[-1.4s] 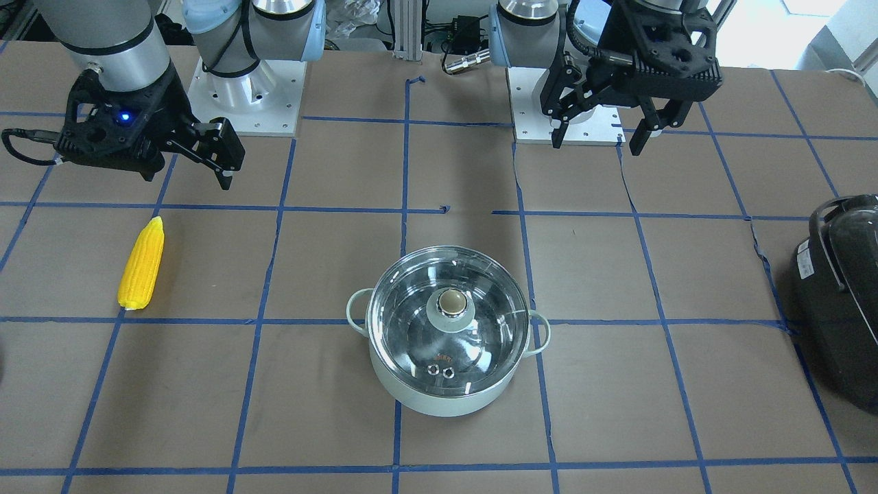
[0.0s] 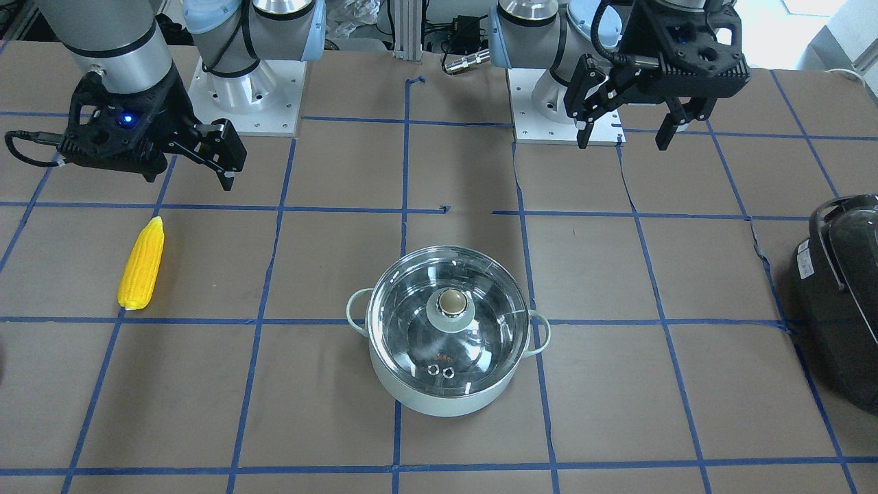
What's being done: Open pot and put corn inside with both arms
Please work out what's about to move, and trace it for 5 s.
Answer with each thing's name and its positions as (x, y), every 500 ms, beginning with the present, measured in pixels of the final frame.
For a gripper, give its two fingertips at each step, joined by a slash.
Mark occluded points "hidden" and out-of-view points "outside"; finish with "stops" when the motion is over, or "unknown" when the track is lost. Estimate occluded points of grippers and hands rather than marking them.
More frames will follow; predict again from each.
yellow corn cob: (141, 263) (141, 263) (141, 263) (141, 263) (141, 263) (141, 263) (141, 263) (141, 263) (141, 264) (139, 266) (117, 278)
robot's left gripper: (655, 148)/(583, 146) (655, 154)/(583, 153) (652, 158)/(581, 156) (649, 158)/(579, 157) (586, 214)/(520, 212) (510, 278)/(448, 278) (489, 303)/(429, 304) (484, 309)/(428, 311) (475, 310)/(423, 311) (468, 304)/(418, 305) (461, 305)/(429, 306)
robot's right gripper: (228, 186)/(158, 178) (227, 186)/(158, 178) (223, 189)/(153, 182) (154, 207)/(82, 200) (118, 224)/(55, 219) (147, 249)/(94, 245) (164, 259)/(114, 256) (168, 268)/(120, 265) (160, 279)/(114, 276) (146, 285)/(123, 283) (121, 298)/(101, 296)

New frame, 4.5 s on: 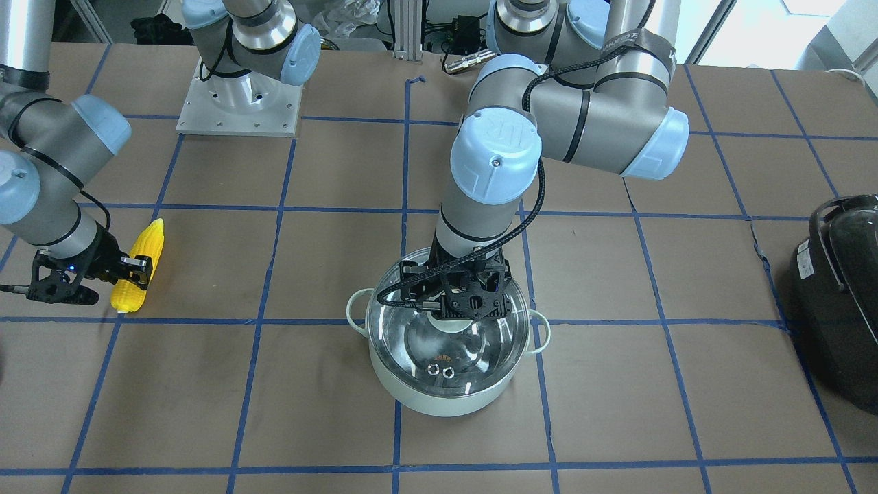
yellow corn cob: (139, 266) (117, 278) (192, 293) (279, 306) (348, 315) (417, 323) (442, 330) stops
glass pot lid: (449, 318) (447, 318) (501, 316) (562, 314) (620, 322) (677, 331) (691, 333) (678, 333) stops
robot's left gripper: (468, 304)/(418, 305) (461, 305)/(429, 306) (492, 295)/(458, 296) (593, 295)/(560, 296) (687, 299)/(656, 298) (726, 318)/(697, 316) (708, 324)/(681, 322) (702, 322)/(673, 320) (712, 315)/(663, 319) (663, 271)/(602, 280) (620, 192)/(552, 196)
robot's right gripper: (145, 285)/(123, 283) (120, 298)/(100, 296) (164, 313)/(141, 311) (299, 331)/(274, 328) (406, 336)/(382, 334) (452, 329)/(428, 328) (464, 330)/(404, 331) (374, 311)/(307, 306) (237, 269)/(167, 257) (228, 226)/(161, 212) (233, 187)/(164, 182)

